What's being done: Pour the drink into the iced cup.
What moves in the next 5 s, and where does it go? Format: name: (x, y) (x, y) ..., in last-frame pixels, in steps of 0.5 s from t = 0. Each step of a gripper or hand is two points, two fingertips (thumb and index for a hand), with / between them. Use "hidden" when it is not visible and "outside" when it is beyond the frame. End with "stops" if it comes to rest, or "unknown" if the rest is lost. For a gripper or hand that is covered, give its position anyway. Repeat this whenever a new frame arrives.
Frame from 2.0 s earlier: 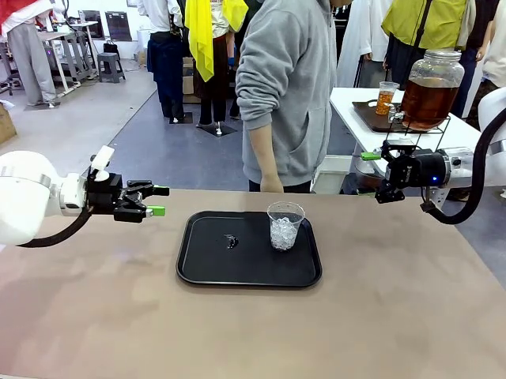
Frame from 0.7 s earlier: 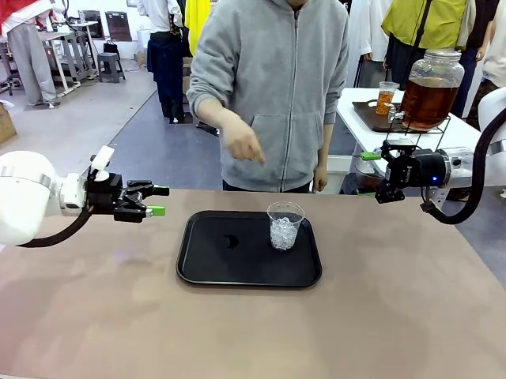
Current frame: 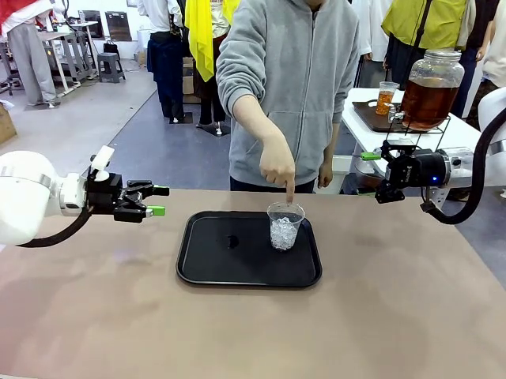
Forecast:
hand on the left: (285, 182)/(289, 204) (281, 181)/(286, 202) (274, 182)/(282, 202) stops
hand on the right: (319, 183)/(322, 188) (318, 184)/(321, 189) (311, 189)/(315, 194) (304, 190)/(308, 197) stops
robot's right gripper: (358, 191)/(361, 158) (358, 191)/(361, 158) (357, 181)/(363, 153) (349, 165)/(355, 157) (348, 164)/(354, 157) (342, 163)/(346, 168) (323, 181)/(327, 199) (320, 189)/(325, 206) (320, 192)/(324, 210) (314, 207)/(320, 225) (306, 211)/(310, 231)

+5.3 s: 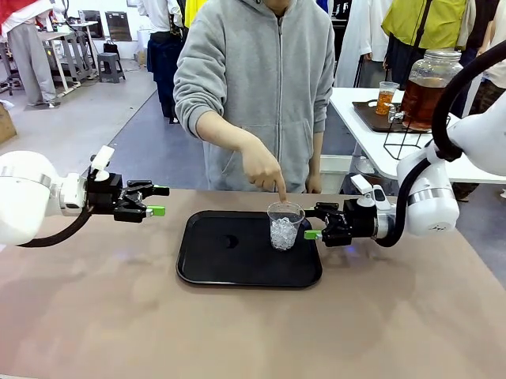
clear plastic cup with ice: (285, 226) (285, 226) (285, 226) (285, 226) (283, 225) (280, 226) (279, 221) (281, 196) (280, 177) stops
hand on the left: (273, 183)/(284, 202) (240, 157)/(240, 166) (213, 181)/(207, 188) (207, 191)/(201, 199) (206, 192)/(201, 200) (207, 192)/(202, 200) (208, 191)/(203, 199) (207, 189)/(202, 196) (205, 186)/(201, 193) (236, 159)/(225, 170) (279, 138)/(252, 157)
robot's right gripper: (300, 215)/(304, 235) (297, 216)/(301, 236) (291, 214)/(294, 234) (281, 218)/(284, 238) (277, 215)/(278, 234) (271, 221)/(273, 236) (270, 220)/(273, 235) (272, 189)/(274, 205) (269, 172)/(271, 186) stops

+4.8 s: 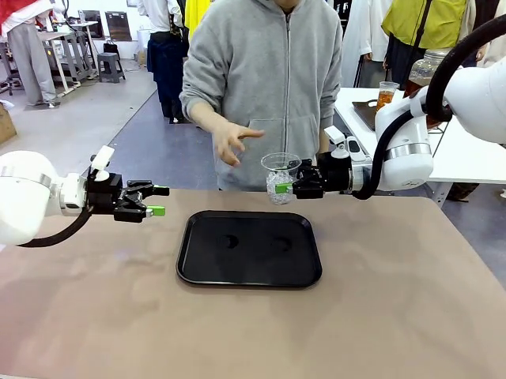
clear plastic cup with ice: (281, 178) (281, 178) (281, 178) (281, 178) (281, 178) (281, 177) (279, 174) (281, 172) (283, 171) (294, 166) (339, 145)
hand on the left: (264, 133)/(244, 150) (300, 147)/(264, 168) (299, 155)/(279, 160) (298, 154)/(279, 160) (298, 154)/(280, 160) (297, 152)/(281, 158) (296, 150)/(281, 155) (297, 148)/(282, 154) (299, 148)/(285, 153) (308, 144)/(305, 150) (355, 126)/(354, 135)
hand on the right: outside outside outside outside outside outside outside (321, 181)/(325, 187) (322, 182)/(326, 187) (324, 180)/(329, 185) (338, 141)/(340, 149)
robot's right gripper: (271, 174)/(274, 188) (271, 174)/(274, 188) (271, 174)/(274, 188) (271, 174)/(274, 188) (271, 173)/(273, 188) (276, 172)/(279, 189) (300, 171)/(304, 187) (330, 189)/(335, 207) (334, 194)/(341, 213) stops

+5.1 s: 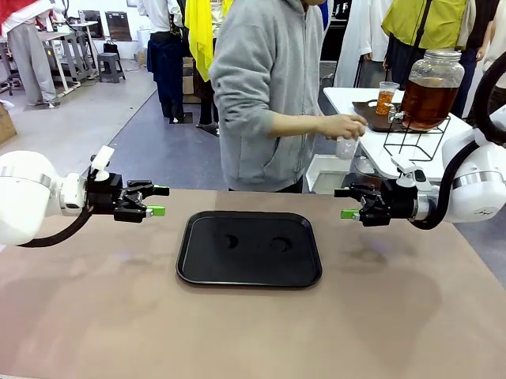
clear plastic cup with ice: (349, 141) (365, 133) (379, 136) (384, 138) (385, 139) (385, 139) (385, 139) (385, 139) (385, 139) (382, 139) (371, 135)
hand on the left: (365, 122)/(364, 132) (382, 106)/(383, 115) (398, 98)/(401, 106) (401, 94)/(405, 101) (411, 95)/(414, 100) (410, 95)/(414, 100) (410, 95)/(414, 100) (410, 94)/(413, 100) (403, 95)/(407, 101) (396, 94)/(402, 100) (392, 104)/(401, 110)
hand on the right: (342, 132)/(342, 141) (362, 124)/(362, 135) (378, 126)/(377, 138) (380, 128)/(382, 140) (380, 130)/(383, 141) (380, 130)/(383, 141) (380, 130)/(383, 141) (380, 130)/(383, 141) (380, 130)/(383, 141) (378, 129)/(378, 140) (367, 128)/(369, 132)

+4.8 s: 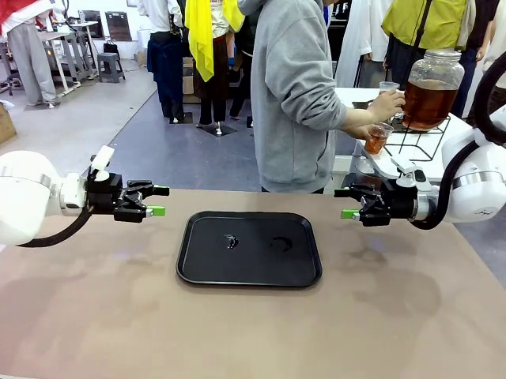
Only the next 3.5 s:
clear plastic cup with ice: (378, 138) (360, 131) (377, 112) (389, 105) (394, 113) stops
hand on the left: (396, 92)/(405, 96) (387, 122)/(395, 130) (357, 148)/(361, 155) (334, 171)/(335, 176) (319, 185)/(318, 191) (303, 195)/(298, 203) (298, 197)/(293, 206) (293, 197)/(288, 206)
hand on the right: (375, 128)/(372, 139) (355, 129)/(366, 122) (374, 111)/(381, 104) (387, 105)/(392, 97) (386, 110)/(392, 104) (365, 101)/(373, 98) outside outside

